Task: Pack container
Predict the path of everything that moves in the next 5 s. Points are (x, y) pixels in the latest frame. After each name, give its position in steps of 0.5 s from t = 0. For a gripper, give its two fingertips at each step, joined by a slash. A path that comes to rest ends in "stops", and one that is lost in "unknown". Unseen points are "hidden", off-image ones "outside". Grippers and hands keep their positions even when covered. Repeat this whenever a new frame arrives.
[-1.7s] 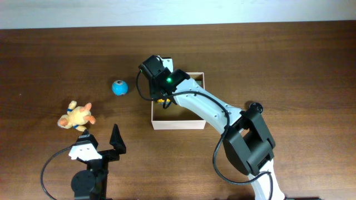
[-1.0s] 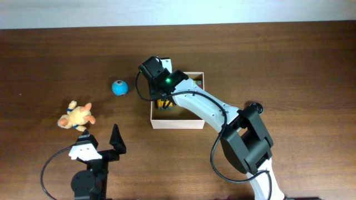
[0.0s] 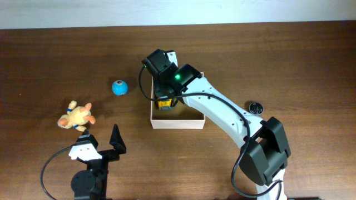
robot's right gripper: (162, 84)/(175, 82) (172, 89)/(183, 87) (176, 94)/(187, 92) (173, 94)/(184, 92) (170, 94)/(181, 92) (172, 94)/(183, 92) (179, 84)/(193, 80) (226, 73)/(249, 73) (235, 107)/(255, 108) (238, 107)/(259, 109) (248, 108)/(267, 113)

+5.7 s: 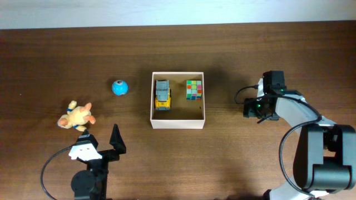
small black round disc: (256, 108) (256, 108) (256, 108) (256, 108) (254, 106) (243, 90) hidden hidden hidden hidden hidden
robot's right gripper: (245, 112)/(263, 114) (247, 108)/(264, 110) (249, 107)/(262, 108) (250, 107)/(261, 108) (247, 105)/(259, 106) (236, 87)/(248, 87) (196, 80)/(208, 76) (176, 86)/(187, 80) (173, 89)/(184, 84) (170, 93)/(180, 88) (170, 91)/(179, 85)

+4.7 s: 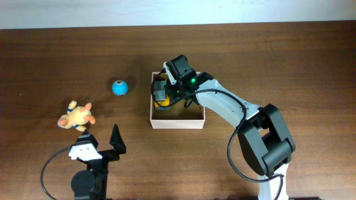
robot's left gripper: (86, 131)/(113, 125) (86, 131)/(113, 125) (86, 131)/(113, 125) (86, 131)/(113, 125) (86, 131)/(113, 125) (86, 131)/(113, 125) (86, 131)/(113, 125) (88, 119)/(119, 119) (85, 97)/(116, 95) (92, 100)/(120, 95) (73, 119)/(99, 106)
robot's right gripper: (169, 91)/(179, 86) (170, 91)/(180, 85) (170, 91)/(182, 85) (168, 84)/(180, 78) (177, 69)/(194, 61) (250, 50)/(280, 55) (274, 69)/(303, 80) stops

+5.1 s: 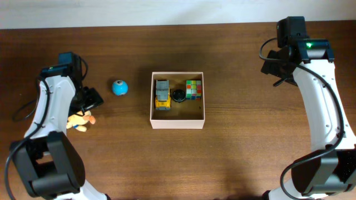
yellow plush duck: (77, 116) (75, 116) (79, 117) (86, 118) (87, 103) (117, 89) (164, 89) (185, 98) (182, 103) (184, 110) (186, 111)
robot's left gripper: (69, 121)/(94, 108) (66, 120)/(91, 109) (77, 120)/(87, 116) (85, 121)/(92, 117) (87, 103)/(94, 99) (115, 86)/(122, 84) (163, 86)/(169, 86) (188, 98)/(194, 100) (179, 99)/(186, 99) (178, 112)/(184, 112) (186, 114)/(195, 113)

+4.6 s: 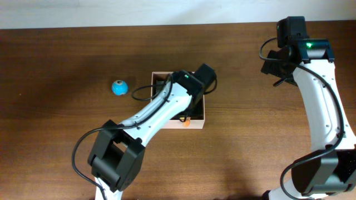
robot's left gripper: (180, 113)/(187, 113) (185, 114)/(197, 113) (180, 113)/(202, 112) (186, 103)/(208, 102) (158, 83)/(186, 79) (114, 64)/(142, 60) (115, 75)/(140, 73) (102, 82)/(127, 79) (109, 94)/(133, 92) (114, 92)/(129, 90) (116, 92)/(127, 91)

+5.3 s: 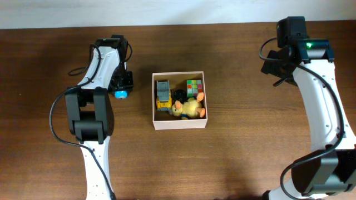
blue ball: (121, 92) (119, 81) (135, 78) (159, 80) (161, 100) (164, 112) (167, 115) stops
robot's left gripper: (116, 96)/(127, 95) (115, 84)/(126, 82) (131, 80)/(143, 80) (155, 77)/(167, 80) (157, 98)/(169, 102) (162, 114)/(173, 119) (162, 112)/(173, 117) (158, 110)/(175, 117) (159, 99)/(177, 107) (109, 64)/(142, 68) (77, 66)/(111, 62)

